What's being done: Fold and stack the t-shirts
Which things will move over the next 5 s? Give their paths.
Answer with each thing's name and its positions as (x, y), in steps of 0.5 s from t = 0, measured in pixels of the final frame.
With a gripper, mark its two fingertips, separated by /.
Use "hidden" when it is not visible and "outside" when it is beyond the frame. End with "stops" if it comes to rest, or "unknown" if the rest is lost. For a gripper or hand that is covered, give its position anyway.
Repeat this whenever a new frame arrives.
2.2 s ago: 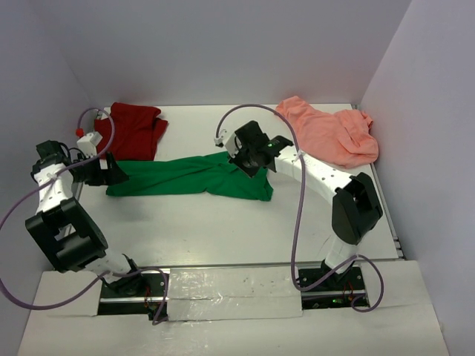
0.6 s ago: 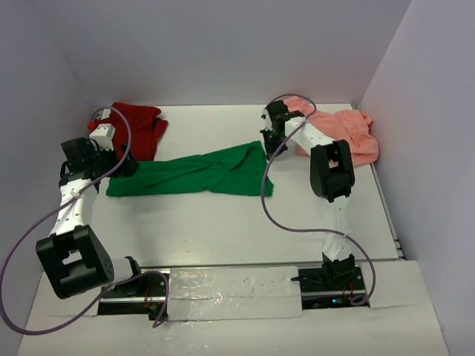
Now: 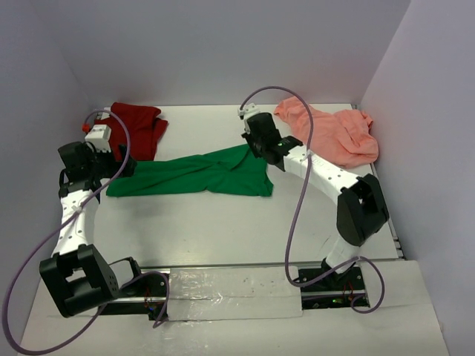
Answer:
green t-shirt: (200, 174) (200, 174) (205, 171) (211, 168) stops
robot's left gripper: (113, 161)/(136, 161) (112, 160)/(135, 161) (112, 161)/(135, 162) (115, 161)/(138, 163) (118, 161)/(140, 163) (127, 181)/(146, 182) (121, 192)/(140, 193) (127, 197)/(143, 197) (128, 193)/(142, 193) stops
robot's right gripper: (258, 145)/(258, 145) (247, 167)/(247, 167) (247, 170)/(247, 170) (259, 143)/(259, 143) (256, 144)/(256, 144) (257, 141)/(257, 141) (255, 142)/(255, 142) (253, 146)/(253, 146) stops

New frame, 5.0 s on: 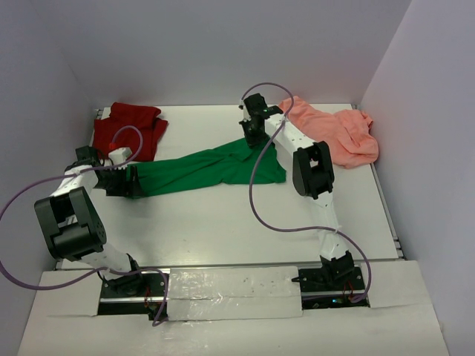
robot's left gripper: (129, 194)/(144, 194) (129, 195)/(144, 195) (124, 193)/(140, 193) (128, 193)/(143, 193) (128, 194)/(142, 194) (128, 194)/(137, 194) (132, 194)/(132, 194) (124, 192)/(139, 193) (133, 191)/(147, 193) (137, 193)/(137, 193) (134, 174)/(134, 174)

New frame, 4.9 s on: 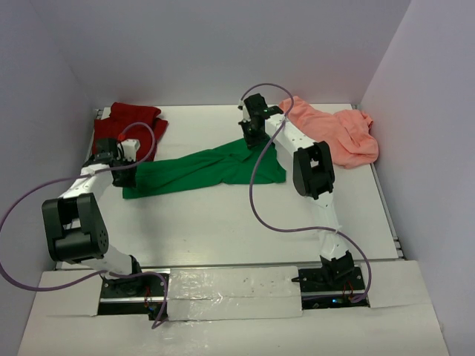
robot's left gripper: (136, 184)/(136, 184) (131, 167)/(139, 167) (122, 167)/(144, 168) (141, 173)/(156, 175) (165, 184)/(165, 184) (164, 184)/(164, 184) (156, 186)/(156, 186) (151, 161)/(151, 161) (147, 174)/(147, 174) stops
robot's right gripper: (248, 148)/(248, 148) (248, 149)/(248, 149) (248, 151)/(248, 151) (246, 151)/(246, 151) (245, 151)/(245, 151) (245, 151)/(245, 151) (246, 142)/(246, 142) (246, 140)/(246, 140) (248, 140)/(248, 140) (262, 152)/(262, 152) (264, 171)/(264, 171)

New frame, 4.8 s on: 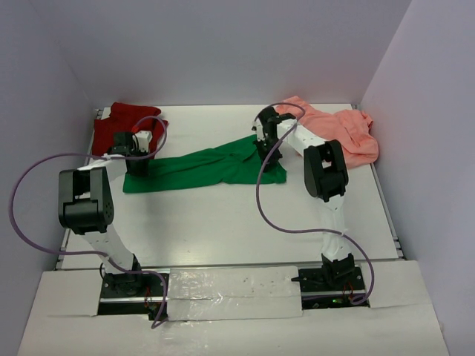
green t-shirt: (211, 166) (223, 166) (232, 167) (237, 171) (240, 185) stops
robot's left gripper: (149, 173)/(149, 173) (154, 175)/(154, 175) (176, 185)/(176, 185) (193, 209)/(193, 209) (233, 227)/(233, 227) (258, 193)/(258, 193) (286, 144)/(286, 144) (306, 141)/(306, 141) (264, 157)/(264, 157) (272, 163)/(272, 163) (279, 152)/(279, 152)
robot's right gripper: (264, 171)/(264, 171) (256, 151)/(256, 151) (251, 150)/(251, 150) (258, 131)/(258, 131) (260, 125)/(260, 125) (263, 127)/(263, 127) (287, 118)/(287, 118) (308, 109)/(326, 107) (317, 84)/(338, 83) (312, 92)/(332, 91) (309, 98)/(329, 96)

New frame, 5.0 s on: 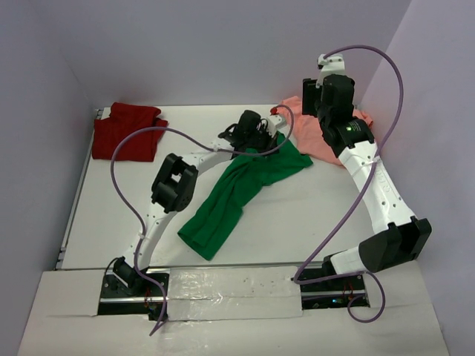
green t-shirt: (240, 185) (240, 185) (228, 181) (224, 178) (223, 177) (224, 178) (224, 177) (216, 167) (214, 164) stops
robot's left gripper: (279, 152)/(279, 152) (278, 159)/(278, 159) (254, 139)/(254, 139) (223, 115)/(223, 115) (241, 95)/(241, 95) (244, 129)/(244, 129) (238, 135)/(238, 135) (220, 124)/(220, 124) (207, 114)/(221, 116) (138, 94)/(162, 97) (109, 147)/(133, 145)
robot's right gripper: (309, 98)/(329, 96) (311, 95)/(332, 93) (309, 96)/(330, 94) (313, 97)/(334, 96) (305, 107)/(325, 106) (307, 106)/(327, 105) (309, 106)/(328, 105) (313, 103)/(333, 103) (298, 111)/(316, 109) (244, 176)/(255, 167) (230, 228)/(236, 217)

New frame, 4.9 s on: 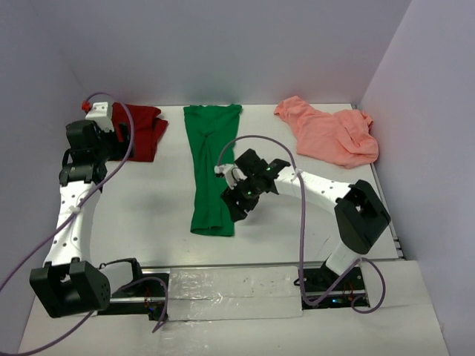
robot's left gripper: (111, 144)/(134, 142) (105, 147)/(129, 146) (102, 149)/(127, 148) (102, 149)/(126, 147) (102, 149)/(126, 147) (102, 150)/(126, 148) (101, 151)/(125, 149) (128, 149)/(148, 151) (190, 171)/(190, 171) (210, 184)/(210, 184) (205, 185)/(205, 185)
robot's right gripper: (232, 221)/(239, 211) (219, 235)/(224, 222) (216, 227)/(220, 213) (222, 214)/(222, 214) (213, 218)/(213, 218) (194, 232)/(194, 231) (186, 233)/(185, 216) (218, 157)/(232, 143) (245, 152)/(257, 144) (256, 148)/(256, 148) (257, 148)/(257, 148)

